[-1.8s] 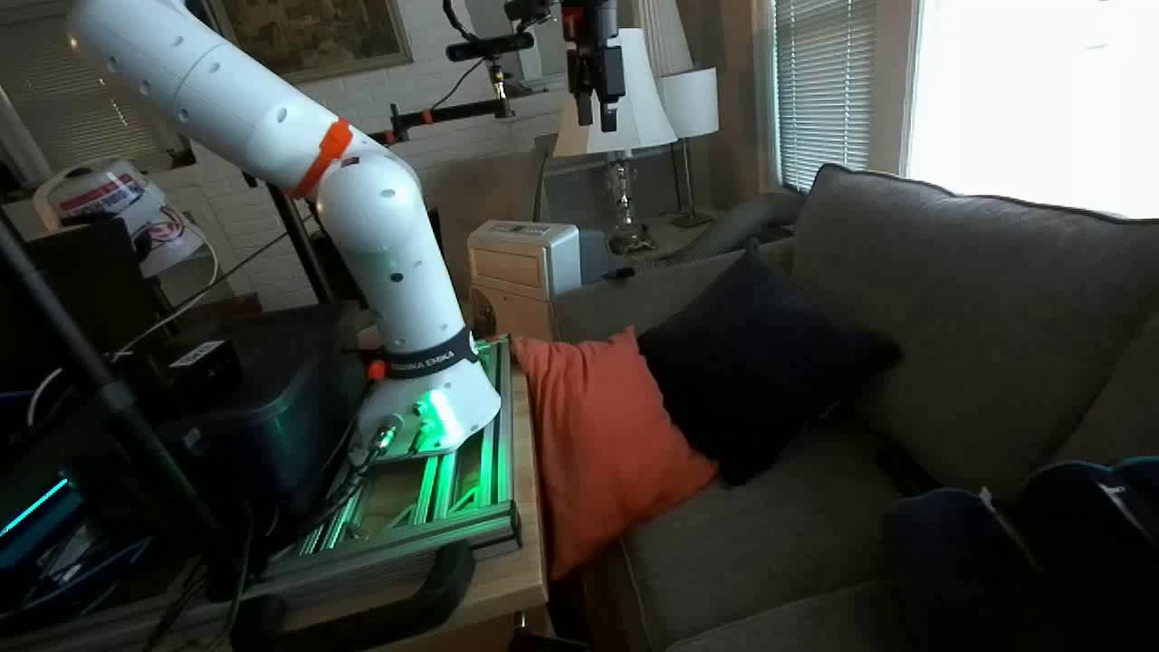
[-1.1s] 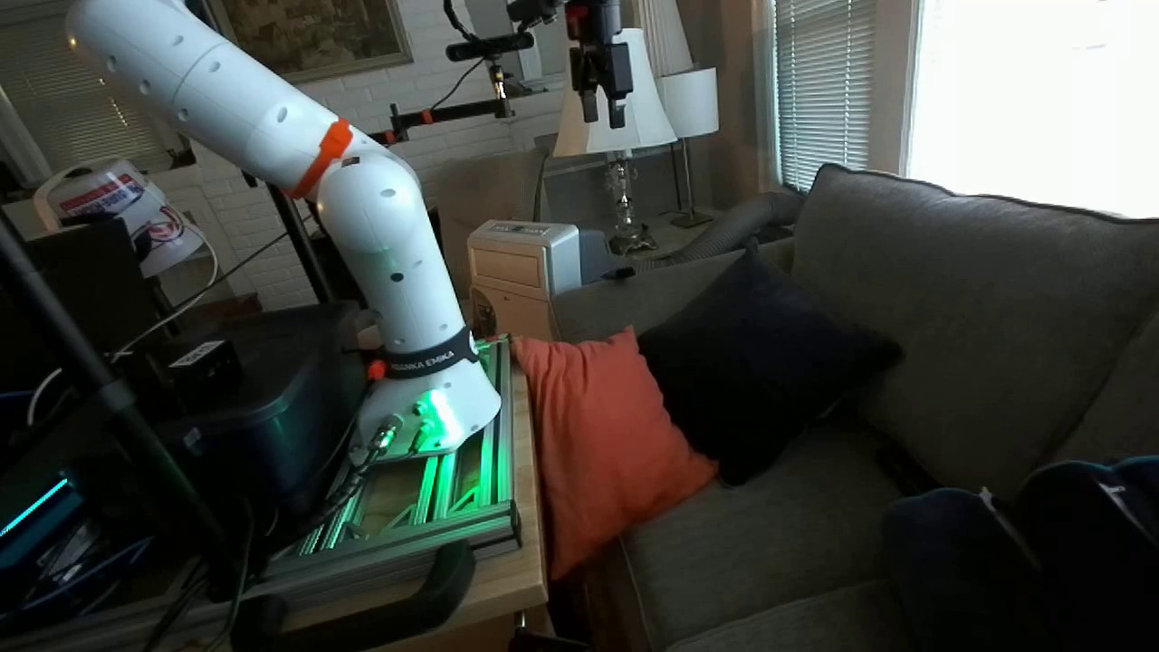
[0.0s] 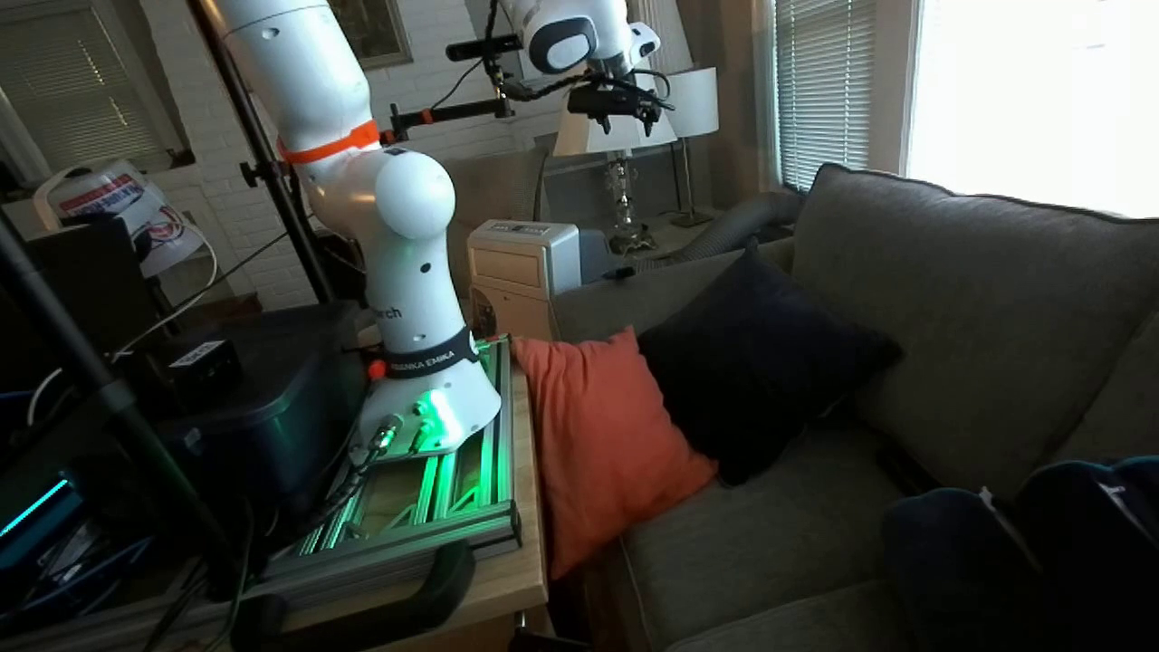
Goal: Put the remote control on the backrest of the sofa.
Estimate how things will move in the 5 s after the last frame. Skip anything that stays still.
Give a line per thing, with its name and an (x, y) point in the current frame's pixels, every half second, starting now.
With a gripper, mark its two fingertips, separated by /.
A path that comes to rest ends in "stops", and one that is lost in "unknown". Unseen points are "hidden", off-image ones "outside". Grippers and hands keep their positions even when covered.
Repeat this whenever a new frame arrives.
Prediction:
gripper: (648, 133)/(610, 132) (624, 123)/(586, 122) (626, 150)/(589, 147) (614, 182)/(577, 177) (612, 224)/(575, 219) (623, 242)/(586, 239) (624, 215)/(591, 219) (604, 221)/(574, 226) (602, 233)/(574, 240) (612, 237)/(583, 244) (613, 234)/(583, 241)

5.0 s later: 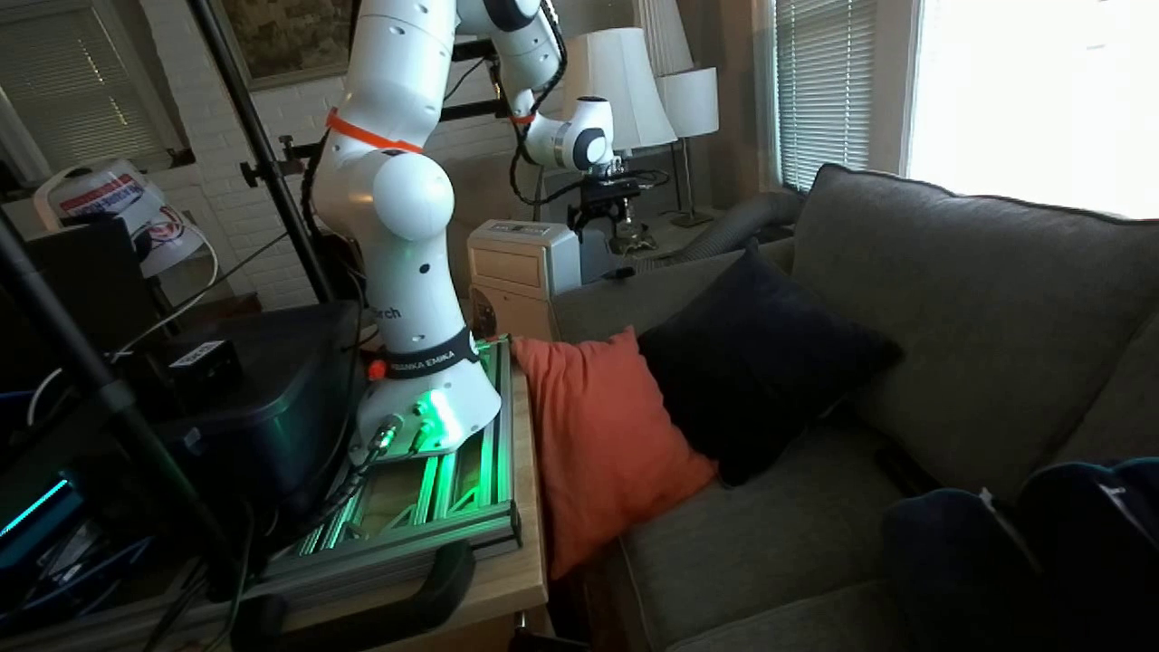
black remote control: (619, 273) (619, 273) (619, 273) (619, 273) (619, 273) (619, 273) (619, 273) (622, 273) (636, 263) (649, 264) (667, 281)
gripper: (613, 234)/(583, 241) (611, 229)/(581, 237) (613, 240)/(584, 249) (612, 259)/(582, 266) (634, 255)/(604, 266) (638, 257)/(609, 268) (637, 266)/(610, 276) (635, 272)/(618, 278) (651, 256)/(632, 264) (659, 246)/(638, 255) (655, 271)/(633, 279)

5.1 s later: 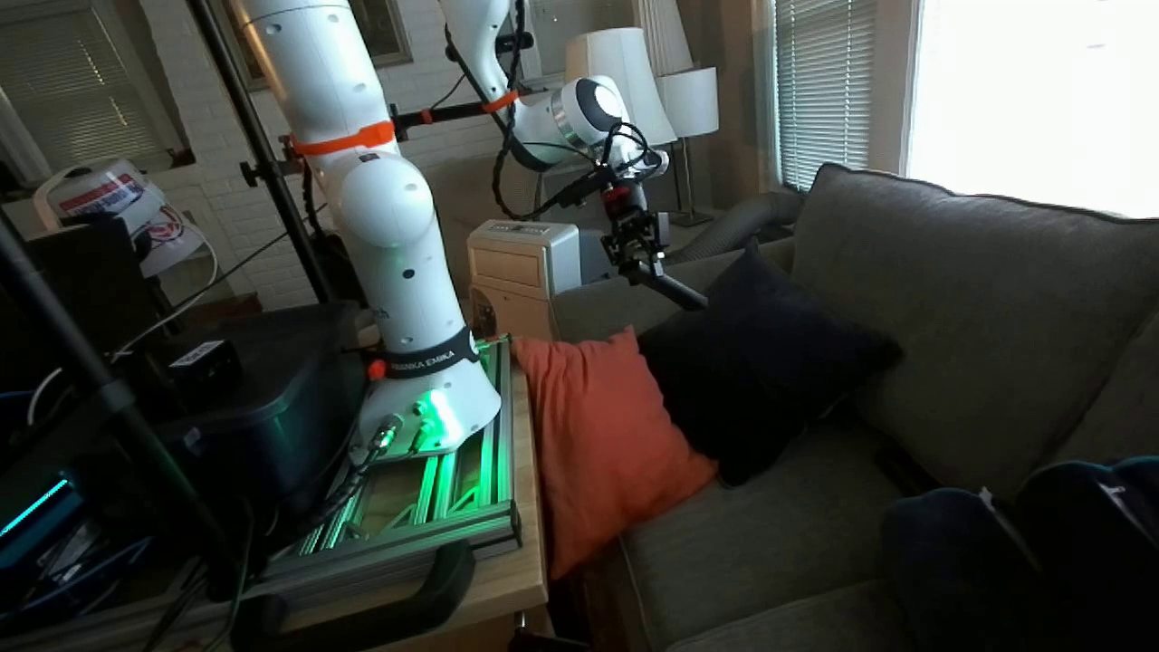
black remote control: (672, 288) (731, 273) (764, 248) (795, 222) (856, 192) (943, 175) (992, 145) (978, 160) (964, 175) (957, 184) (960, 185)
gripper: (659, 276)/(638, 284) (710, 263)/(690, 276) (747, 235)/(725, 251) (757, 225)/(737, 242) (831, 194)/(816, 211) (916, 189)/(902, 203) (972, 153)/(951, 160) (946, 179)/(924, 181) (944, 192)/(922, 192) stops

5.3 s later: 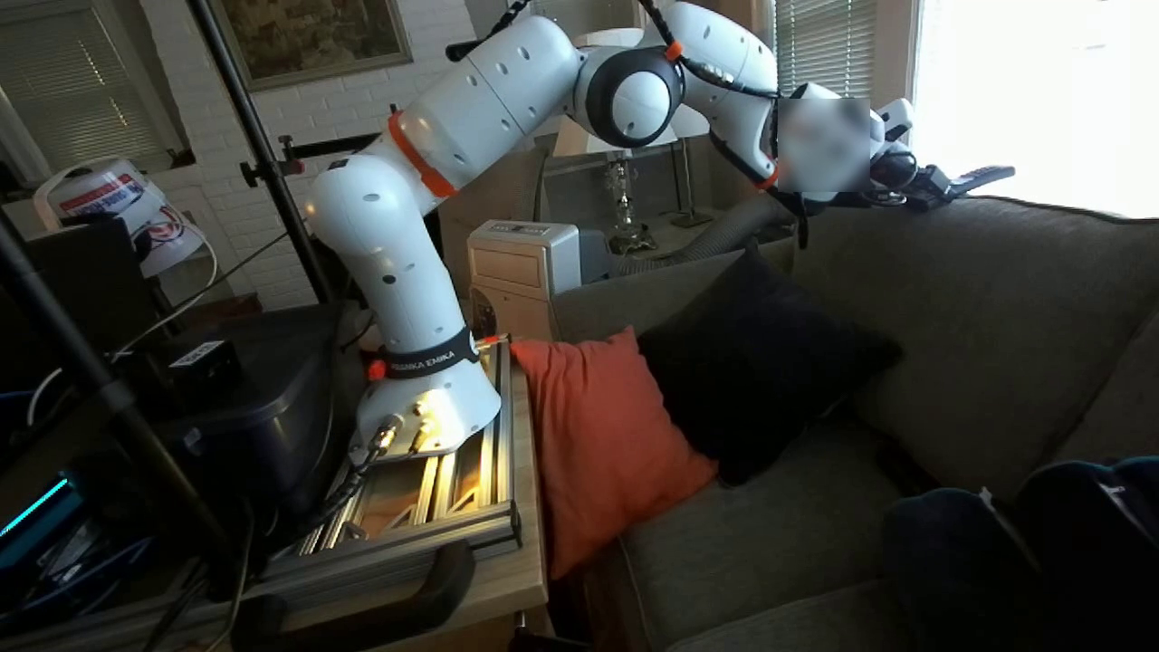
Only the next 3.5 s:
gripper: (952, 195)/(928, 196) (948, 191)/(926, 192) (943, 186)/(921, 187) (940, 191)/(918, 193) (939, 199)/(914, 201) (936, 184)/(901, 190) (911, 110)/(873, 129) (903, 109)/(865, 130)

